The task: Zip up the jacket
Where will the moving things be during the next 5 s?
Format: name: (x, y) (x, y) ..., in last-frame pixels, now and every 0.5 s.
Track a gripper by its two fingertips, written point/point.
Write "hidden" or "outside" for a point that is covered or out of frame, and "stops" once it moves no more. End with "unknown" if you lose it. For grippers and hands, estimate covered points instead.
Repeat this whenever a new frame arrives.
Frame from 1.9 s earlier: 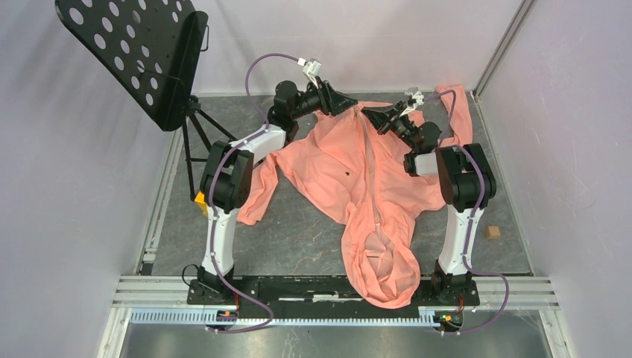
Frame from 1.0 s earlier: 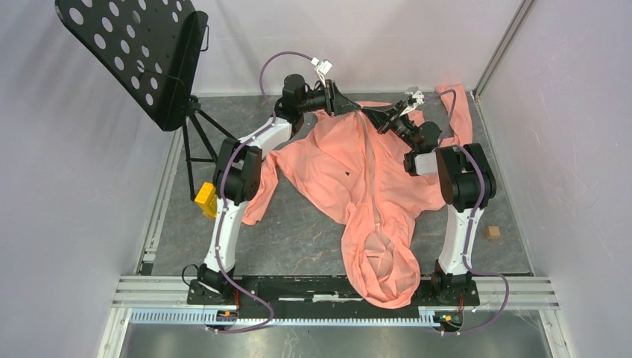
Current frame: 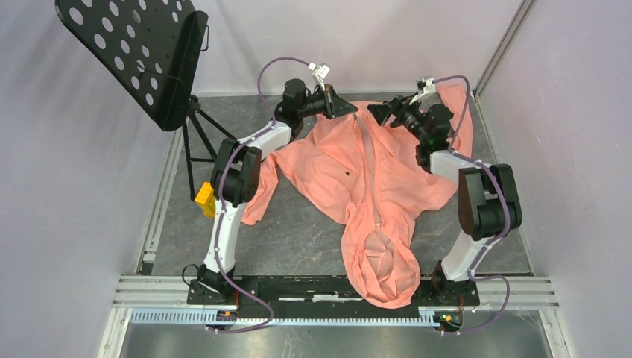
robot's right gripper: (368, 106)/(383, 103) (360, 131)/(369, 130) (354, 132)/(360, 131) (352, 127)/(356, 127) (356, 129)/(357, 129) (358, 130)/(359, 130) (365, 132)/(365, 132) (363, 136)/(363, 136) (360, 138)/(362, 137) (362, 119)/(372, 106) (352, 125)/(359, 113)

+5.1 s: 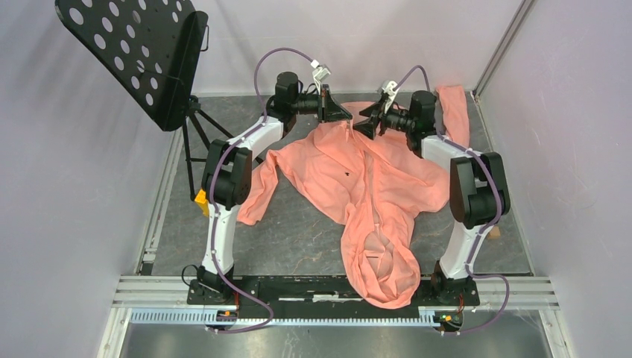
robot's left gripper: (352, 117)/(352, 117) (351, 119)/(351, 119) (352, 119)/(352, 119) (343, 105)/(343, 112) (344, 108)/(344, 111) (348, 111)/(348, 111) (348, 112)/(348, 112) (349, 113)/(349, 113) (350, 111)/(350, 111) (352, 112)/(352, 112) (352, 103)/(352, 111)
robot's right gripper: (353, 126)/(360, 113) (355, 125)/(363, 111) (351, 123)/(351, 123) (351, 115)/(351, 115) (352, 114)/(352, 114) (352, 117)/(355, 111) (354, 116)/(357, 109) (355, 112)/(355, 109) stops

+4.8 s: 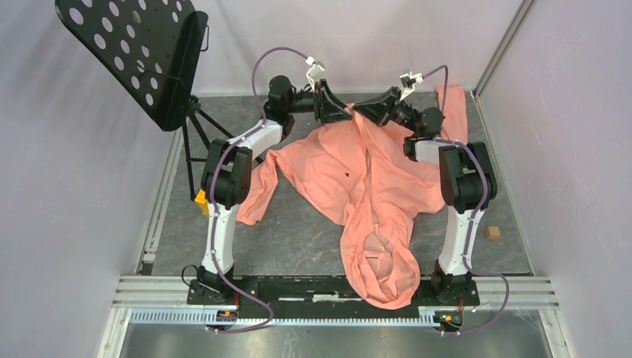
robot's left gripper: (351, 110)/(352, 116) (353, 103)/(352, 109) (352, 108)/(352, 109) (353, 109)/(353, 109) (353, 108)/(353, 108) (353, 107)/(353, 107) (353, 105)/(353, 105) (344, 98)/(344, 98) (342, 102)/(350, 106) (348, 131)/(358, 131) (349, 135)/(361, 135)
robot's right gripper: (353, 106)/(353, 106) (353, 108)/(353, 108) (352, 109)/(352, 109) (354, 113)/(357, 105) (358, 120)/(363, 116) (351, 133)/(358, 132) (352, 129)/(353, 129) (368, 137)/(368, 137) stops

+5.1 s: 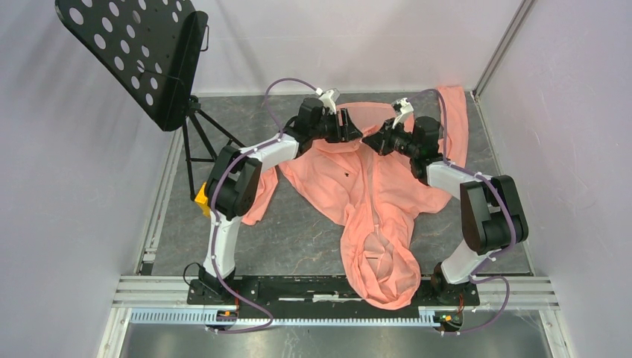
robot's left gripper: (349, 135)/(362, 135) (353, 135)/(364, 135) (356, 138)/(362, 137) (355, 138)/(355, 138) (349, 110)/(349, 110) (344, 101)/(344, 101) (340, 103)/(340, 103) (342, 104)/(342, 104) (343, 104)/(343, 104) (340, 102)/(340, 102) (330, 86)/(330, 86)
robot's right gripper: (364, 139)/(364, 139) (363, 139)/(363, 139) (363, 139)/(363, 139) (364, 140)/(364, 140) (367, 148)/(367, 148) (358, 149)/(365, 145) (345, 131)/(351, 127) (344, 133)/(354, 129) (344, 126)/(351, 124) (354, 129)/(354, 129) (363, 182)/(363, 182)

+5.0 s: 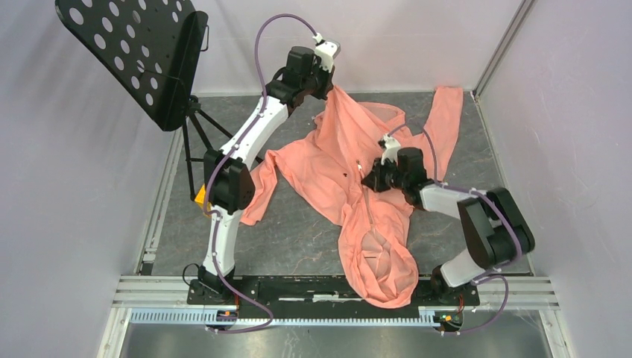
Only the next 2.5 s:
robot's left gripper: (330, 86)/(330, 86) (333, 77)/(333, 77) (331, 86)/(331, 86) (329, 80)/(329, 80) (329, 81)/(329, 81) (333, 94)/(357, 107)
robot's right gripper: (362, 181)/(362, 181) (378, 232)/(378, 232) (382, 243)/(382, 243) (384, 241)/(384, 241) (385, 242)/(389, 241) (390, 189)/(413, 183)

